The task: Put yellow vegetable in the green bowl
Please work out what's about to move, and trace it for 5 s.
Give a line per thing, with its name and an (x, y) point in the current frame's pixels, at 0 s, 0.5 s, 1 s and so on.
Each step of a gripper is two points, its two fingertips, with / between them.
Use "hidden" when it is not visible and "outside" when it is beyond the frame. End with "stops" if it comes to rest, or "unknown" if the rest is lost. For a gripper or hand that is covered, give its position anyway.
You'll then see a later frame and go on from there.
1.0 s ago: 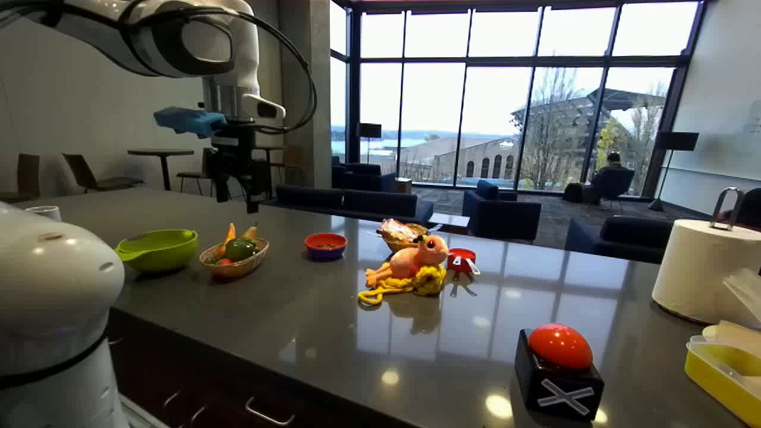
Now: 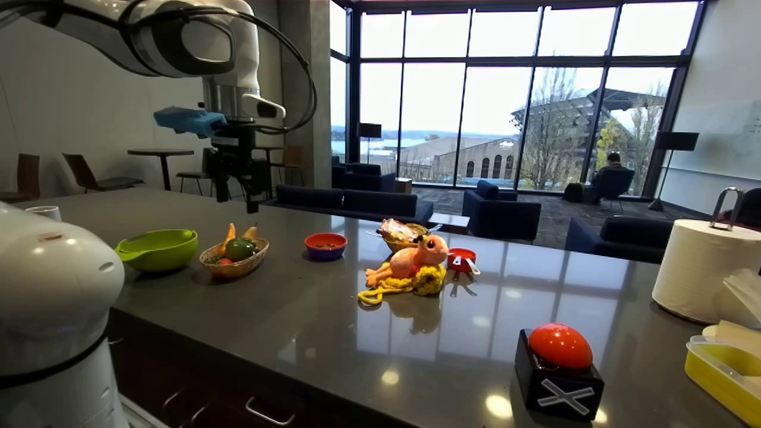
gripper: (253, 214)/(225, 203) (259, 217)/(231, 207) (262, 227)/(234, 218) (256, 227)/(228, 221) (259, 230)/(234, 224) (264, 226)/(239, 219) (259, 230)/(234, 222) (264, 235)/(238, 231) (264, 237)/(249, 235) (260, 234)/(260, 233) (259, 229)/(258, 228)

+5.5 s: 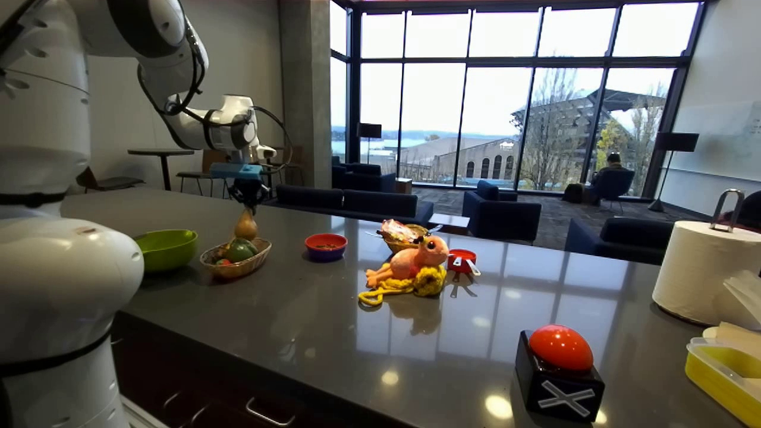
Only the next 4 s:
yellow onion: (246, 226) (218, 221) (190, 217) (171, 227) (167, 243) stops
gripper: (253, 215)/(252, 214) (235, 201)/(234, 201) (202, 199)/(201, 199) (184, 214)/(183, 213) (188, 224)/(176, 222) (208, 211)/(183, 206) (216, 201)/(188, 197) (223, 195)/(195, 191) (233, 192)/(205, 187)

